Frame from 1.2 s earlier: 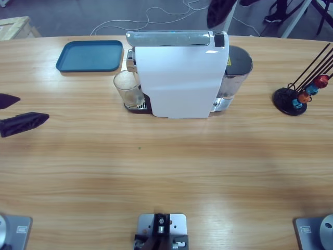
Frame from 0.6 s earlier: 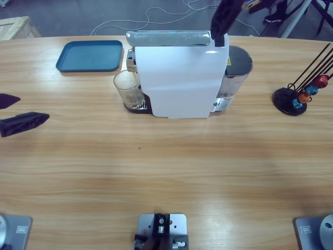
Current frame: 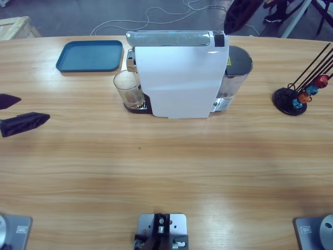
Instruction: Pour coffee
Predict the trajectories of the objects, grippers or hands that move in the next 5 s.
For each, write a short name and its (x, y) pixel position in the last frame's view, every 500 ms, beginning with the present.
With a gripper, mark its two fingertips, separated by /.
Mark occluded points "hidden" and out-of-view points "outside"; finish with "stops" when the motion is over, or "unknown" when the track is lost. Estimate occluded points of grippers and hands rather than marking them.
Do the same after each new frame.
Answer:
clear glass cup: (129, 89) (129, 89) (129, 89) (129, 89) (129, 89) (129, 89) (129, 89) (129, 89) (126, 88) (120, 85) (97, 68)
left gripper: (21, 99)/(50, 116) (22, 100)/(52, 117) (24, 101)/(53, 117) (24, 100)/(53, 117) (25, 100)/(54, 117) (39, 100)/(67, 116) (75, 89)/(101, 105) (106, 81)/(129, 96) (113, 80)/(134, 93) (115, 75)/(134, 86) (94, 57)/(111, 66)
right gripper: (225, 34)/(227, 34) (225, 35)/(227, 34) (225, 37)/(227, 36) (226, 42)/(228, 41) (238, 48)/(240, 46) (275, 65)/(279, 59) (262, 107)/(277, 84) (251, 140)/(275, 103) (250, 139)/(274, 102) (250, 138)/(274, 101) (249, 137)/(273, 99)

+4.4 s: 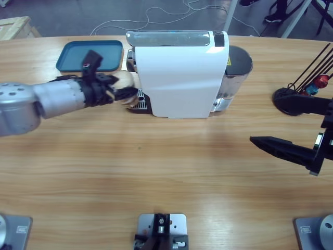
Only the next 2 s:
clear glass cup: (124, 88) (102, 71) (79, 54) (74, 55) (73, 56)
left gripper: (119, 79)/(138, 91) (98, 61)/(115, 70) (77, 43)/(92, 49) (75, 46)/(88, 53) (68, 37)/(82, 45)

